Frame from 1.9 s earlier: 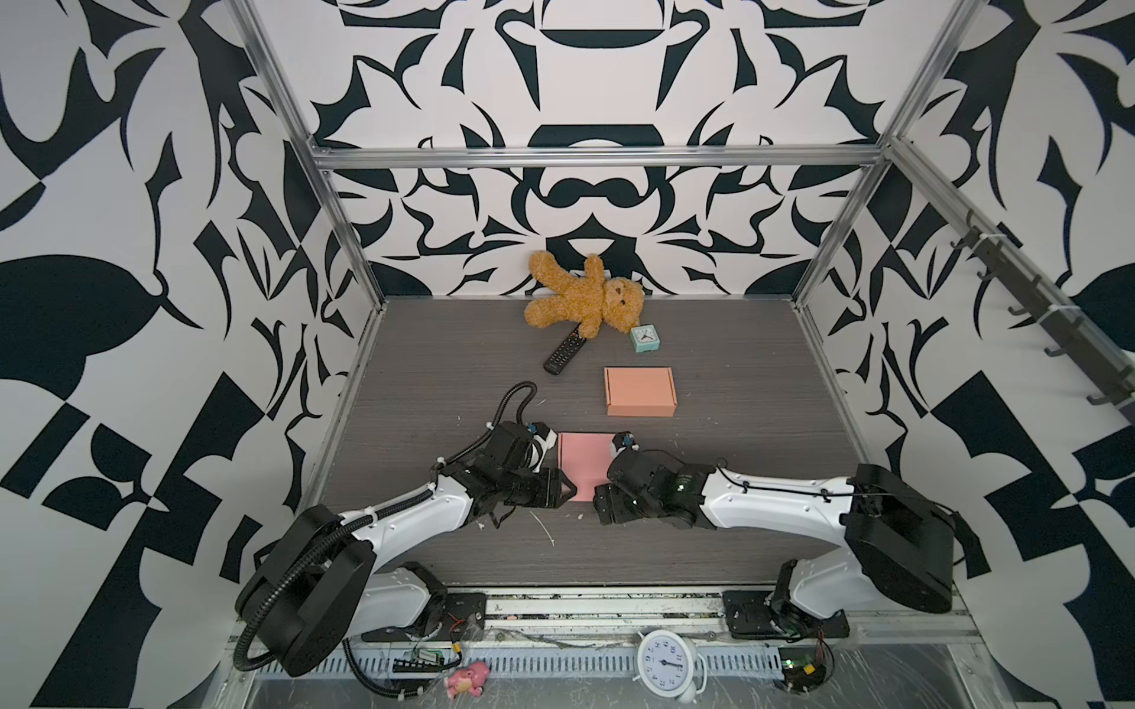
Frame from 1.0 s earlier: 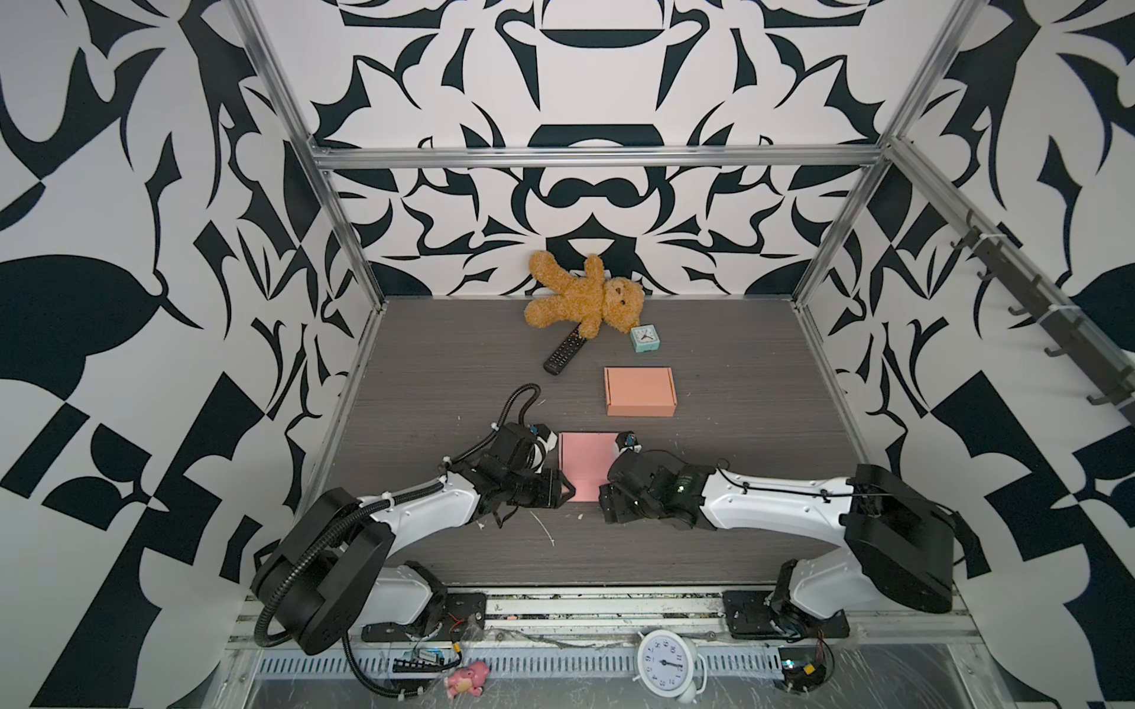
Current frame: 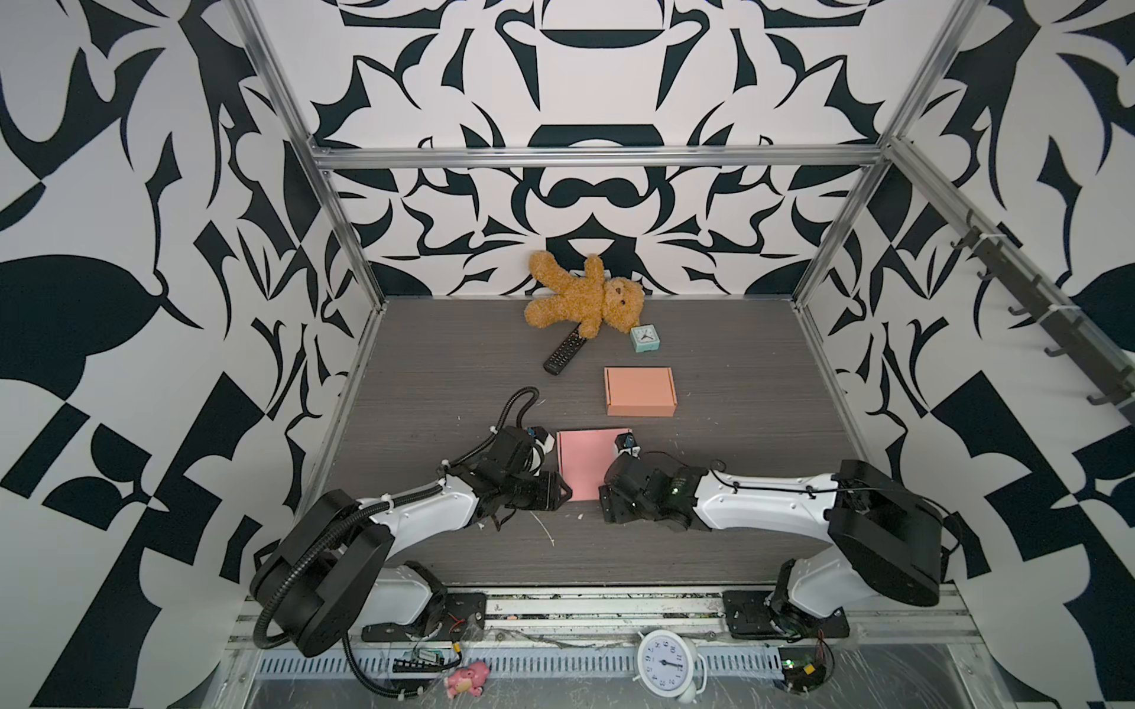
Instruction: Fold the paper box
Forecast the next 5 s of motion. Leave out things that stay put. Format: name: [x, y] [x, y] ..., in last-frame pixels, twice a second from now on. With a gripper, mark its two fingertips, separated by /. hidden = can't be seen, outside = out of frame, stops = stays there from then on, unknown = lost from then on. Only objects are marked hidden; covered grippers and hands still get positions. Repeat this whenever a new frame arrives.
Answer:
robot's left gripper: [555, 494]/[571, 494] [549, 465]/[565, 465] [566, 427]/[582, 428] [574, 420]/[590, 420] [578, 427]/[592, 427] [574, 439]/[587, 438] [570, 446]/[583, 445] [567, 454]/[579, 453] [566, 458]/[578, 457] [564, 463]/[576, 461] [558, 472]/[571, 470]

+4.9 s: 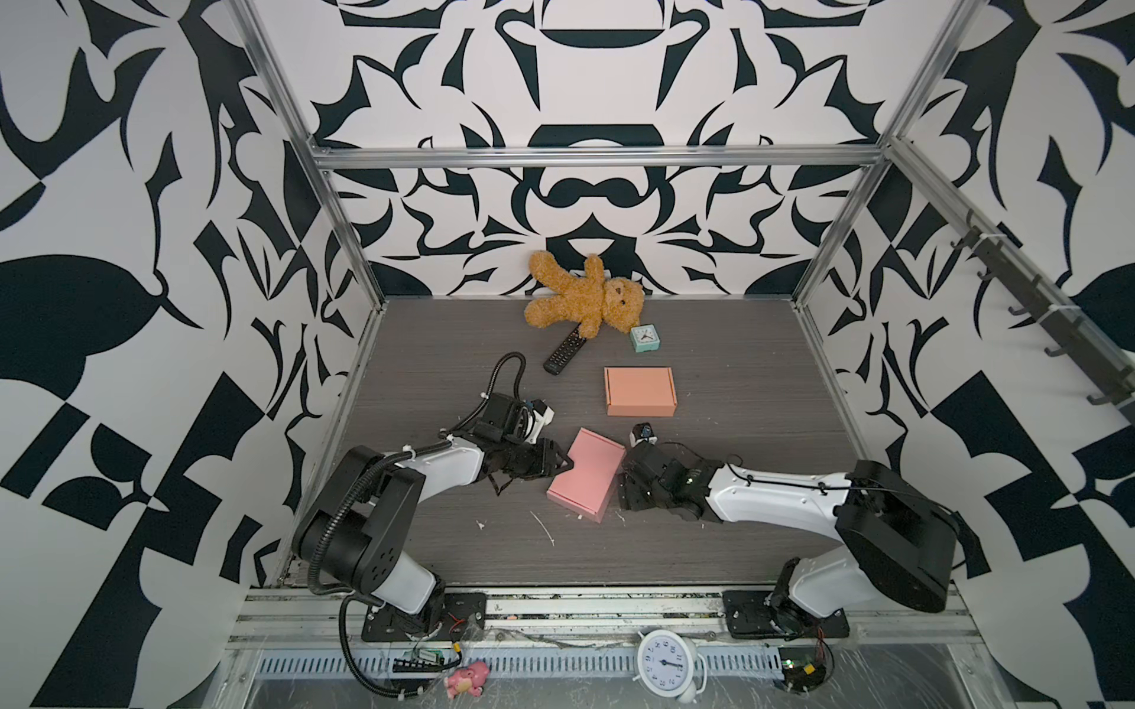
robot's left gripper: [560, 467]/[573, 465] [553, 485]/[566, 483] [553, 496]/[565, 493] [552, 500]/[564, 497] [551, 499]/[563, 496] [551, 499]/[563, 496] [552, 499]/[564, 497] [555, 500]/[566, 497] [556, 501]/[568, 498] [556, 506]/[568, 503] [551, 512]/[568, 507]
robot's right gripper: [619, 486]/[654, 480] [618, 485]/[652, 479] [612, 481]/[644, 475] [612, 480]/[644, 474] [631, 492]/[656, 488] [628, 498]/[633, 497] [621, 501]/[623, 500] [615, 502]/[617, 502] stops

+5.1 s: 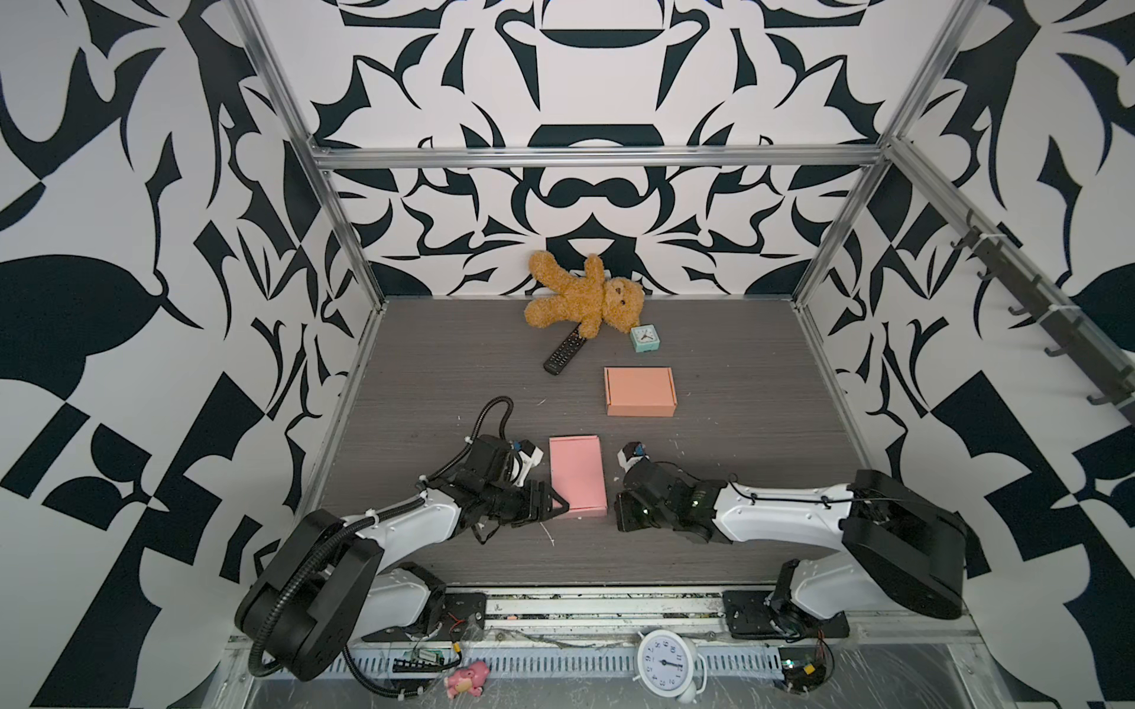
robot's left gripper: [550, 512]/[568, 508] [541, 494]/[562, 490] [545, 468]/[563, 460] [553, 460]/[568, 453] [556, 461]/[571, 454] [558, 462]/[572, 455] [552, 469]/[571, 461] [553, 505]/[573, 499] [558, 514]/[579, 509] [556, 514]/[577, 510] [534, 501]/[566, 494]
robot's right gripper: [616, 506]/[618, 505] [634, 478]/[636, 478] [621, 454]/[622, 454] [611, 456]/[612, 456] [604, 451]/[605, 451] [603, 450]/[604, 450] [620, 469]/[620, 469] [612, 492]/[613, 492] [607, 496]/[608, 496] [606, 496]/[607, 496] [594, 511]/[598, 510]

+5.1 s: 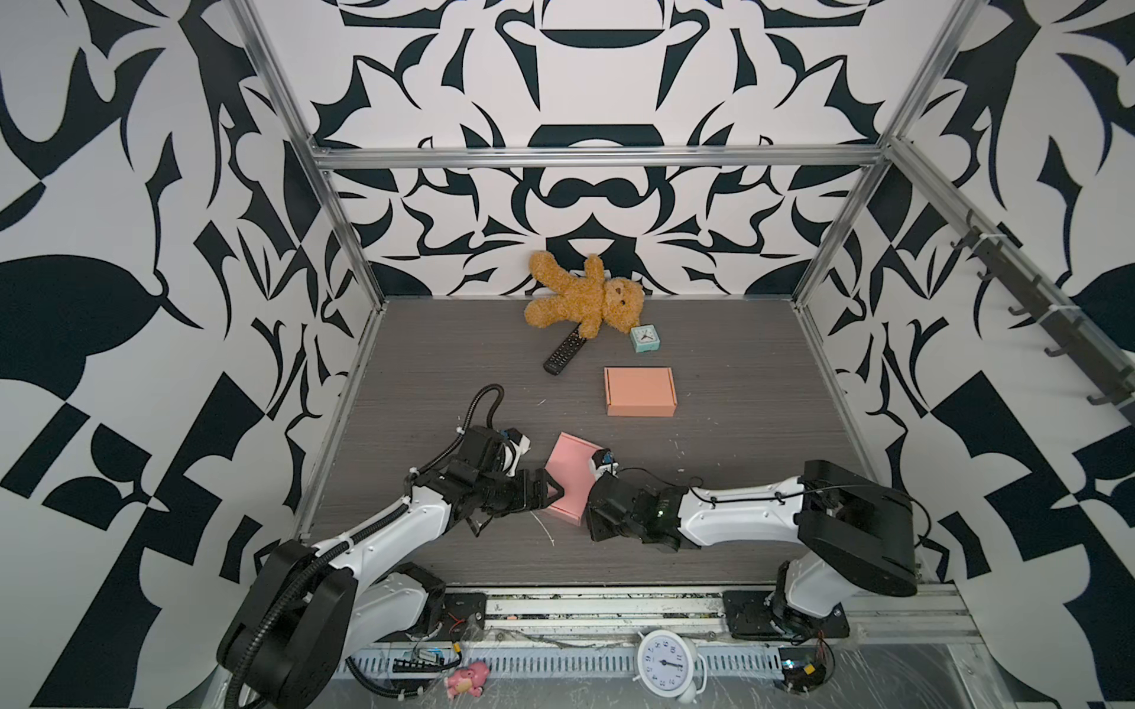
robot's left gripper: [530, 499]/[562, 492] [515, 489]/[547, 479] [514, 496]/[544, 484] [524, 515]/[553, 502] [535, 505]/[559, 492] [537, 499]/[560, 489] [528, 479]/[552, 470] [525, 466]/[550, 456] [514, 461]/[549, 452] [528, 504]/[570, 508] [540, 501]/[584, 504]
robot's right gripper: [589, 513]/[593, 511] [577, 519]/[587, 516] [586, 486]/[611, 477] [575, 448]/[602, 443] [570, 455]/[595, 450] [578, 461]/[601, 457] [578, 466]/[600, 463] [575, 462]/[598, 459] [579, 446]/[610, 443] [609, 456]/[644, 453] [631, 455]/[668, 454]

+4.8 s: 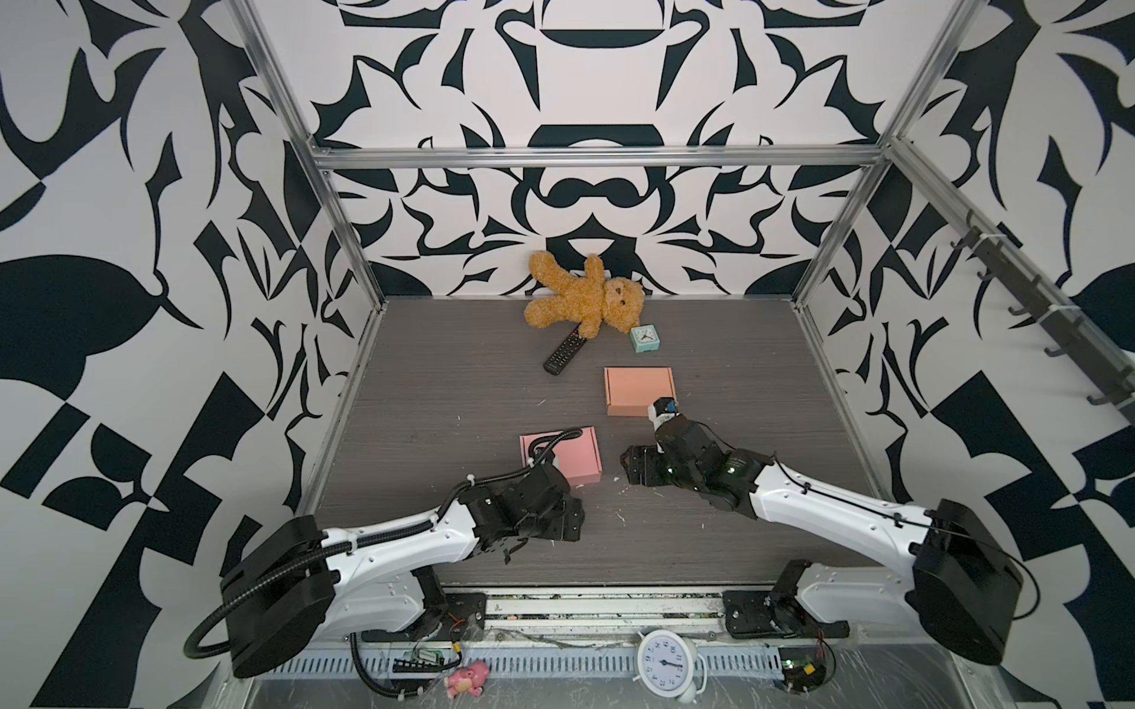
pink paper box: [560, 457] [560, 457] [561, 446] [562, 435] [560, 421] [557, 404] [555, 395] stops
robot's left gripper: [538, 511]/[582, 515] [538, 495]/[582, 496] [536, 487]/[579, 487] [540, 467]/[581, 462] [535, 449]/[573, 440] [532, 432]/[569, 422] [531, 419]/[566, 411] [531, 415]/[566, 407] [528, 419]/[566, 411] [513, 442]/[554, 439] [481, 442]/[526, 442]
robot's right gripper: [622, 459]/[658, 456] [638, 457]/[675, 456] [641, 458]/[679, 458] [646, 461]/[685, 461] [650, 460]/[690, 460] [654, 461]/[693, 463] [655, 463]/[696, 464] [659, 461]/[699, 463] [659, 462]/[700, 463] [665, 460]/[710, 460] [706, 439]/[757, 442]

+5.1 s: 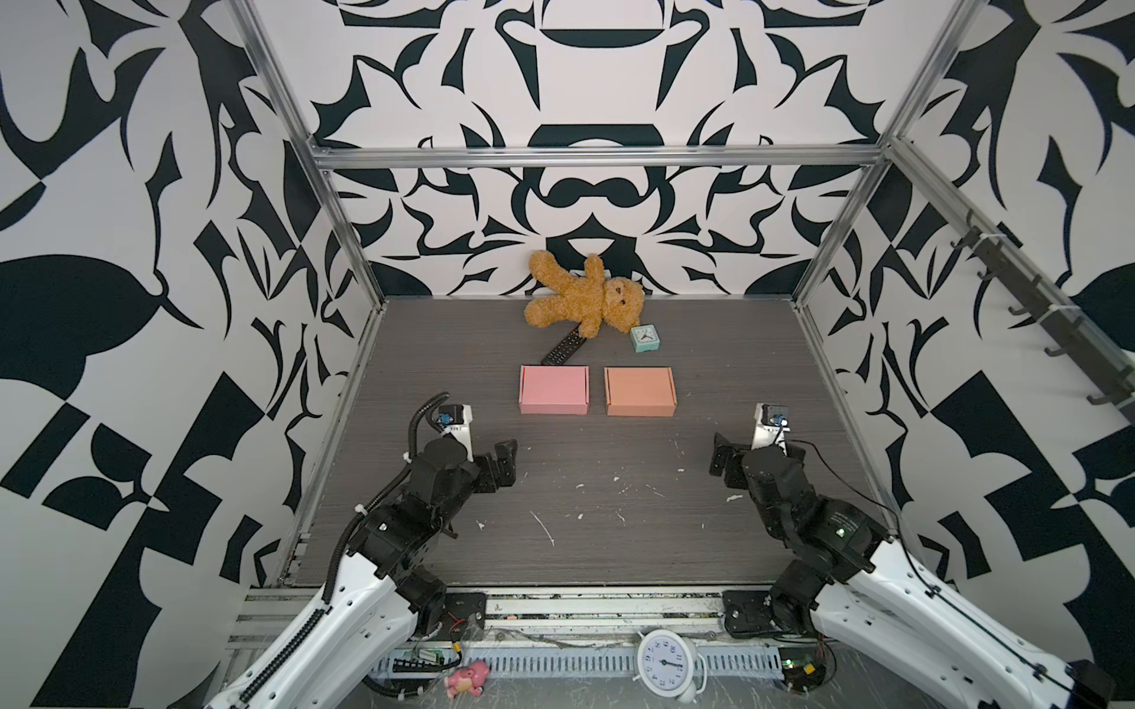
robot's left gripper: [468, 446]/[515, 443] [445, 421]/[497, 425] [430, 435]/[480, 439] [427, 431]/[476, 433] [424, 423]/[472, 423] [429, 411]/[475, 411] [431, 403]/[476, 404] stops
robot's right gripper: [716, 436]/[769, 441] [742, 421]/[799, 426] [741, 429]/[794, 434] [742, 437]/[794, 443] [740, 430]/[791, 436] [737, 423]/[786, 430] [736, 409]/[784, 417] [732, 408]/[778, 415] [728, 405]/[774, 411] stops

